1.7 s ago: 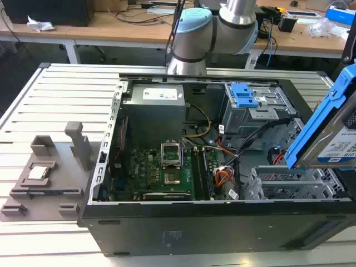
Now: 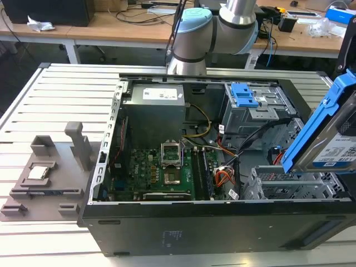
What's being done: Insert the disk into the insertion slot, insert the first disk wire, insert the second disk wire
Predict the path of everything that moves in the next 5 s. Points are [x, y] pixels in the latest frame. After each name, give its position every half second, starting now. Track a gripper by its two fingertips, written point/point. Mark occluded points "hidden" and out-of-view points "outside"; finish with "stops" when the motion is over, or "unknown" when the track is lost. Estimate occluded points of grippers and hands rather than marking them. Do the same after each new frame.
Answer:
hard disk in blue caddy: [346, 130] [344, 132] [343, 134] [341, 136] [340, 138] [338, 139] [337, 141] [336, 142] [335, 144] [333, 145] [332, 145]
gripper: [335, 114]/[348, 130] [333, 118]/[345, 133] [331, 120]/[343, 136] [329, 122]/[341, 138] [328, 124]/[340, 139] [327, 126]/[338, 141] [325, 128]/[336, 143] [324, 129]/[335, 145] [323, 130]/[334, 146] [322, 131]/[333, 147] [321, 133]/[332, 148]

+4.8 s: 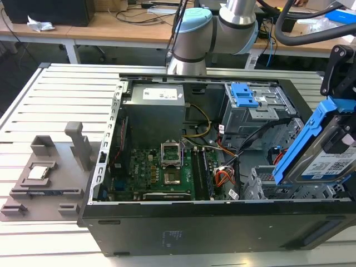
hard disk in blue caddy: [333, 146] [330, 145] [327, 144] [325, 143] [322, 142] [319, 143] [316, 143] [313, 143] [312, 144] [310, 147] [307, 149]
gripper: [322, 132]/[332, 148] [321, 134]/[331, 149] [319, 135]/[330, 150] [314, 134]/[324, 150] [307, 130]/[317, 145] [303, 129]/[312, 143] [300, 131]/[308, 145] [299, 132]/[307, 146] [298, 133]/[306, 147] [296, 136]/[304, 150] [295, 139]/[302, 152]

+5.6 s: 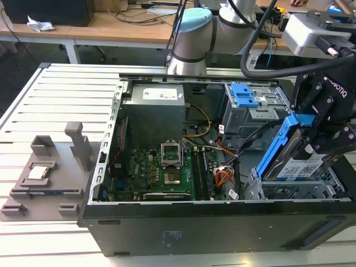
hard disk in blue caddy: [305, 152] [304, 154] [302, 156] [301, 157] [300, 158] [299, 159] [299, 160] [290, 173] [276, 194] stops
gripper: [293, 142]/[300, 155] [291, 144]/[299, 158] [291, 145]/[298, 159] [290, 147]/[297, 161] [289, 148]/[296, 162] [288, 150]/[295, 163] [287, 151]/[294, 165] [287, 151]/[294, 165] [286, 150]/[295, 167] [287, 153]/[292, 164] [290, 158]/[290, 159]

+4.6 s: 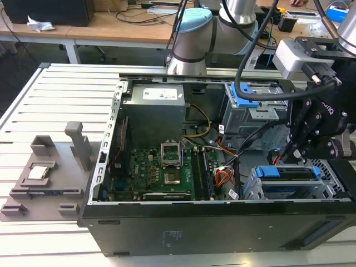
gripper: [287, 154]/[292, 164] [290, 158]/[290, 159] [290, 159]/[290, 159] [292, 158]/[292, 159] [301, 158]/[301, 158] [303, 159]/[303, 159] [301, 162]/[301, 162] [300, 163]/[300, 164] [300, 164]/[300, 164] stops

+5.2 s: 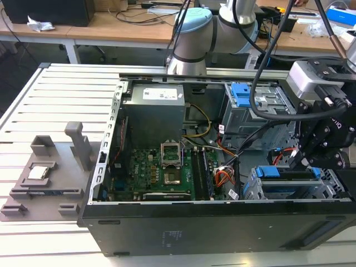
gripper: [298, 166]/[298, 166] [298, 166]/[298, 167] [298, 166]/[298, 167] [297, 165]/[299, 168] [294, 159]/[302, 175] [294, 158]/[303, 174] [298, 156]/[307, 172] [302, 155]/[311, 170] [303, 153]/[312, 169] [303, 149]/[311, 164] [301, 140]/[310, 154]

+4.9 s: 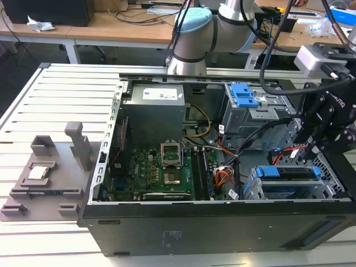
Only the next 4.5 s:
gripper: [300, 142]/[309, 156] [304, 138]/[312, 151] [310, 137]/[319, 150] [309, 138]/[319, 150] [310, 142]/[321, 154] [310, 142]/[321, 154] [313, 146]/[317, 150] [314, 147]/[316, 149] [314, 146]/[317, 148] [312, 143]/[315, 145]

